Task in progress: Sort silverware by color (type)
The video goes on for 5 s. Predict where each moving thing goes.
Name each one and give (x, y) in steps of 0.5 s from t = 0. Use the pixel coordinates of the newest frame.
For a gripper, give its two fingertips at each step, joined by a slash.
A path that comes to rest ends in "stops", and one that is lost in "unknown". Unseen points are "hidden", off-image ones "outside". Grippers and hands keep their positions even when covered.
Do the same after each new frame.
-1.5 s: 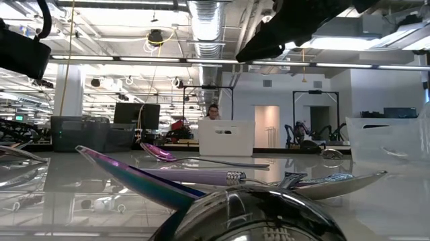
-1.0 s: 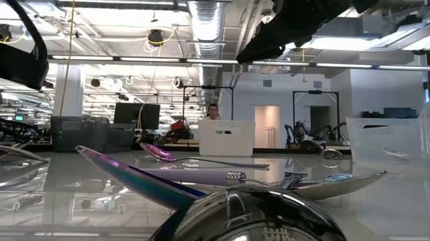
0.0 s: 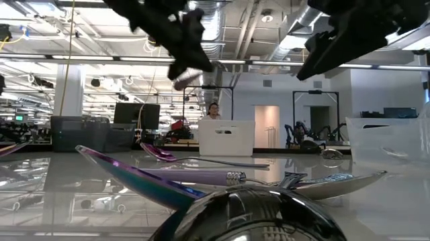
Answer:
robot's left gripper: (215, 69)/(215, 69) (237, 104)/(237, 104) (231, 111)/(231, 111) (228, 113)/(231, 112) (218, 83)/(222, 79) (200, 49)/(200, 46) (167, 28)/(161, 23) (139, 30)/(125, 20) (128, 26)/(110, 16) (130, 20)/(112, 8) (134, 11)/outside
robot's right gripper: (313, 72)/(297, 78) (311, 75)/(298, 81) (312, 79)/(298, 84) (304, 83)/(294, 87) (304, 83)/(293, 87) (315, 66)/(304, 81) (380, 9)/(351, 52) outside outside outside outside

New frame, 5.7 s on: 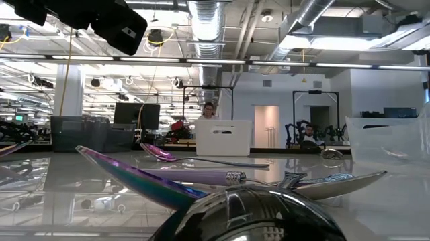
silver spoon: hidden hidden (392, 109) (390, 133) (388, 157) stops
robot's left gripper: (132, 13)/outside (112, 14)/outside (102, 19)/(78, 4) (102, 21)/(78, 6) (107, 35)/(86, 23) (121, 37)/(102, 26) (137, 26)/(121, 15) (136, 27)/(121, 15) (136, 27)/(120, 15) (132, 25)/(115, 13) (119, 40)/(100, 30)
robot's right gripper: outside (401, 59)/(402, 60) (413, 108)/(416, 109) (413, 112)/(421, 113) (402, 71)/(411, 82) outside outside outside outside outside (270, 41)/(271, 43)

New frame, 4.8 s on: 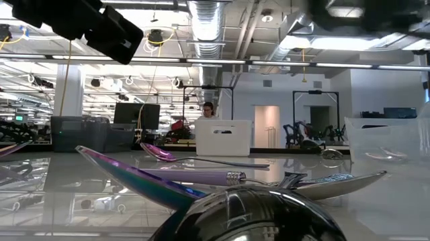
slim dark utensil: (406, 33) (218, 55) (219, 83) (220, 111) (223, 113) (223, 128) stops
robot's left gripper: (122, 34)/(104, 22) (118, 45)/(98, 38) (112, 58)/(92, 51) (105, 58)/(84, 51) (105, 59)/(83, 52) (104, 61)/(82, 54) (108, 61)/(87, 54) (154, 58)/(144, 52) (161, 64)/(153, 59) (157, 67)/(148, 62) (157, 68)/(148, 63)
robot's right gripper: (359, 33)/(359, 35) (216, 60)/(217, 61) (218, 105)/(218, 106) (223, 107)/(224, 108) (222, 105)/(225, 109) (219, 98)/(226, 105) (224, 98)/(229, 103) (221, 114)/(221, 114) (221, 113)/(222, 113) (223, 117)/(223, 117) (222, 117)/(222, 117)

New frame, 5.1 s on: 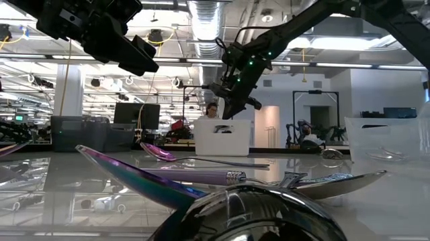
robot's left gripper: (157, 68)/(148, 63) (157, 68)/(148, 63) (157, 68)/(148, 63) (157, 67)/(148, 63) (159, 69)/(151, 65) (159, 71)/(150, 66) (163, 71)/(156, 66) (151, 78)/(142, 71) (157, 77)/(151, 71) (160, 73)/(158, 66) (78, 101)/(80, 91)
robot's right gripper: (223, 118)/(223, 118) (222, 118)/(223, 118) (226, 122)/(226, 122) (215, 115)/(215, 115) (225, 121)/(225, 121) (232, 106)/(232, 106) (302, 101)/(303, 101) (317, 137)/(328, 136) (285, 109)/(297, 109) (267, 81)/(269, 84) (260, 79)/(260, 81)

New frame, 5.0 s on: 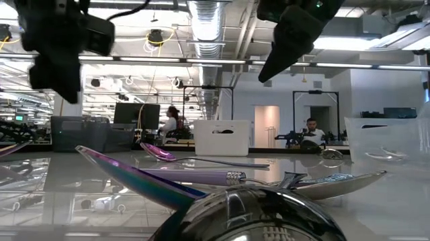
purple-gold iridescent spoon: (7, 150) (7, 150) (7, 150) (6, 148) (3, 139) (56, 119) (110, 99) (107, 114) (97, 125) hidden hidden
robot's left gripper: (78, 101)/(80, 91) outside outside outside outside (99, 56)/(99, 56) (117, 98)/(117, 98) (114, 123)/(114, 123) (99, 124)/(99, 124) (98, 124)/(103, 125) (119, 82)/(124, 82)
robot's right gripper: (260, 79)/(260, 81) (256, 78)/(256, 80) (253, 77)/(254, 80) (251, 76)/(252, 80) (258, 84)/(259, 87) (275, 87)/(271, 91) (282, 97)/(277, 97) (289, 103)/(283, 102) (298, 107)/(291, 106) (303, 109)/(296, 108) (301, 104)/(296, 105)

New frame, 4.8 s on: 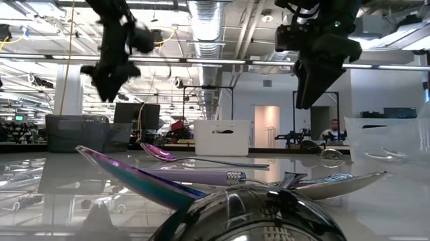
glossy black spoon: (250, 220) (250, 220) (250, 220) (250, 220) (250, 220) (247, 223) (245, 227) (242, 231) (198, 92) (272, 9) (247, 8)
ornate rainbow spoon: (191, 181) (191, 181) (191, 181) (191, 181) (191, 181) (195, 183) (199, 185) (203, 187) (240, 170) (236, 171) (231, 173)
robot's left gripper: (104, 103)/(109, 104) (143, 64)/(144, 57) (168, 64)/(159, 53) (163, 109)/(140, 97) (126, 127)/(101, 118) (127, 133)/(103, 128) (129, 132)/(105, 128) (122, 135)/(97, 131) (104, 127)/(79, 123) (97, 42)/(76, 30) (168, 0)/outside
robot's right gripper: (303, 108)/(297, 108) (297, 75)/(287, 83) (283, 5)/(271, 34) outside (275, 61)/(224, 77) (317, 125)/(265, 127) (294, 124)/(249, 124) (297, 230)/(251, 207) (251, 119)/(250, 119) outside/(237, 1) outside

